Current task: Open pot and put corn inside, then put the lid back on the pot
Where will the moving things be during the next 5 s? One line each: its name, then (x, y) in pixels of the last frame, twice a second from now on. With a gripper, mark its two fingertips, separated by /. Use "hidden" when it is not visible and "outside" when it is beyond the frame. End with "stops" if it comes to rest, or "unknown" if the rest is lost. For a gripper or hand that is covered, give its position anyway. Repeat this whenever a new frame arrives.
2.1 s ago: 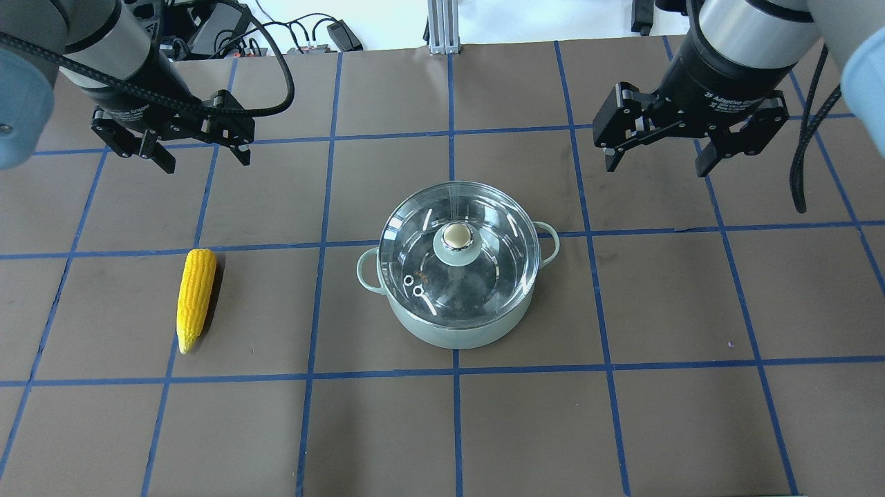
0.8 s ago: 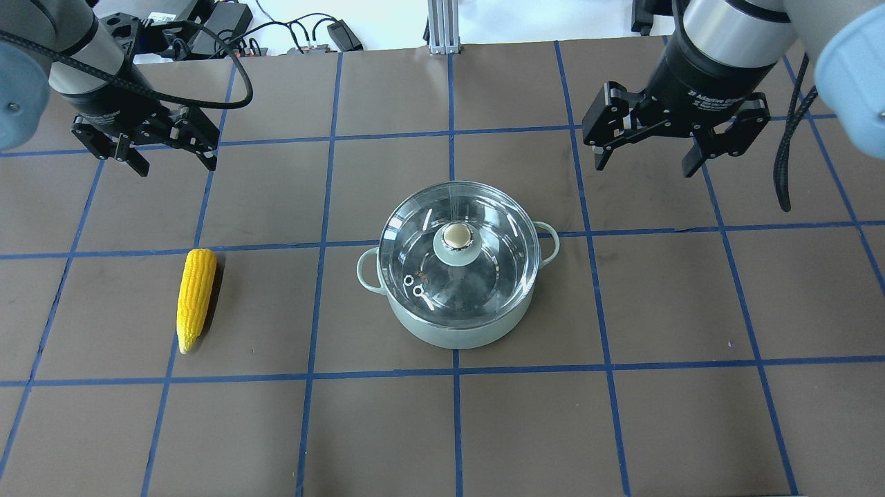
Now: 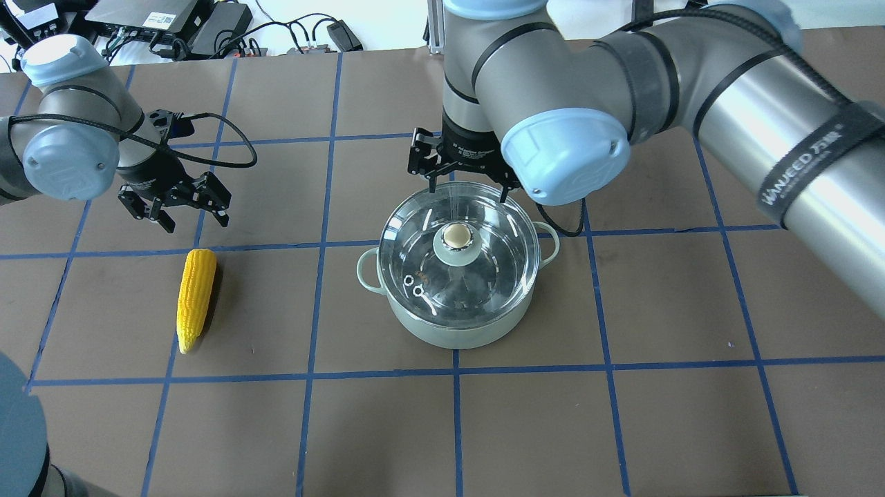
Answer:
yellow corn cob: (196, 298) (196, 298) (197, 299) (194, 295) (185, 282) (191, 269) (276, 257) (362, 245) (419, 241) (433, 240) (453, 255)
glass pot lid with knob: (458, 254) (458, 254) (458, 254) (460, 251) (466, 242) (483, 232) (553, 218) (623, 203) (660, 198) stops
robot's left gripper: (173, 233)/(222, 229) (168, 258)/(216, 257) (180, 283)/(226, 282) (192, 286)/(219, 285) (182, 281)/(207, 279) (174, 245)/(194, 243) (245, 189)/(267, 189) (354, 199)/(376, 201) (414, 211)/(435, 212) (435, 211)/(454, 211) (423, 215)/(462, 215)
robot's right gripper: (432, 205)/(494, 214) (427, 233)/(484, 242) (428, 236)/(479, 245) (435, 238)/(475, 244) (444, 237)/(476, 241) (459, 209)/(493, 213) (570, 164)/(611, 168) (644, 167)/(687, 169) (647, 173)/(690, 174) stops

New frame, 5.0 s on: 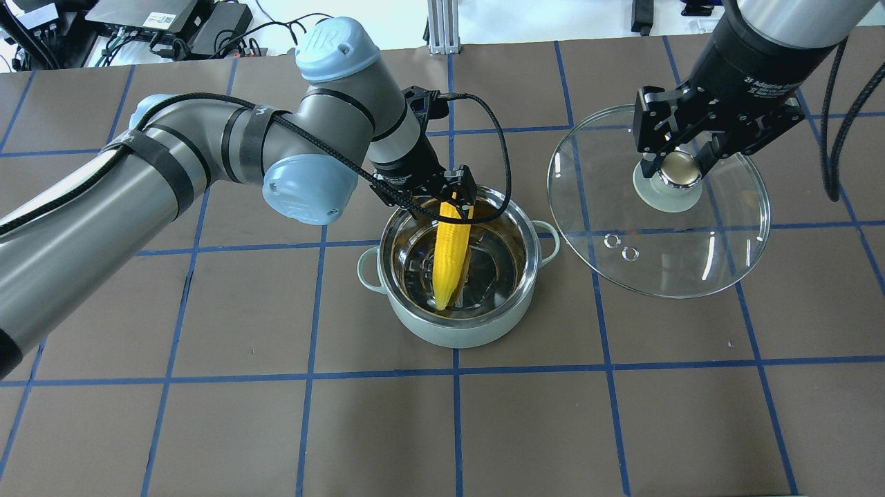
yellow corn cob: (451, 254) (474, 265) stops
glass pot lid with knob: (658, 200) (655, 203) (652, 209) (585, 211) (485, 223) (461, 243) (457, 251) stops
robot's left gripper: (425, 215)/(461, 215) (383, 211)/(437, 215) (323, 142)/(385, 153) (227, 100)/(296, 103) (195, 121)/(263, 123) (199, 148)/(266, 149) (196, 150)/(265, 149) (189, 152)/(258, 151) stops
robot's right gripper: (646, 176)/(689, 177) (644, 177)/(686, 178) (643, 182)/(686, 183) (583, 186)/(622, 186) (460, 206)/(494, 208) (437, 234)/(470, 236) stops

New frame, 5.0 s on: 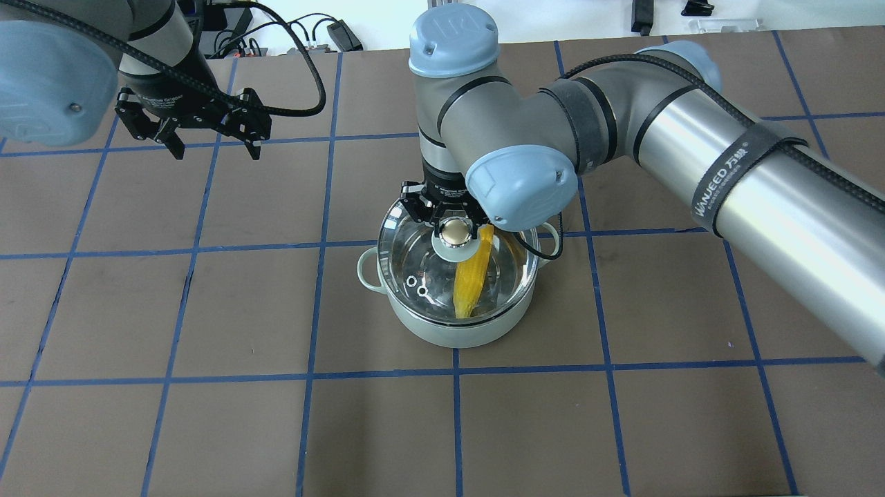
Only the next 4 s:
robot's left gripper: (185, 153)/(255, 153) (185, 153)/(255, 153) (185, 152)/(255, 152) (189, 154)/(258, 154) (191, 154)/(259, 155) (192, 155)/(260, 155) (191, 152)/(261, 151) (206, 150)/(275, 147) (207, 151)/(276, 147)
robot's right gripper: (440, 237)/(472, 238) (442, 238)/(474, 240) (440, 239)/(472, 241) (440, 240)/(472, 242) (441, 238)/(475, 240) (439, 235)/(479, 237) (503, 184)/(568, 189) (645, 161)/(727, 163) (666, 172)/(749, 168)

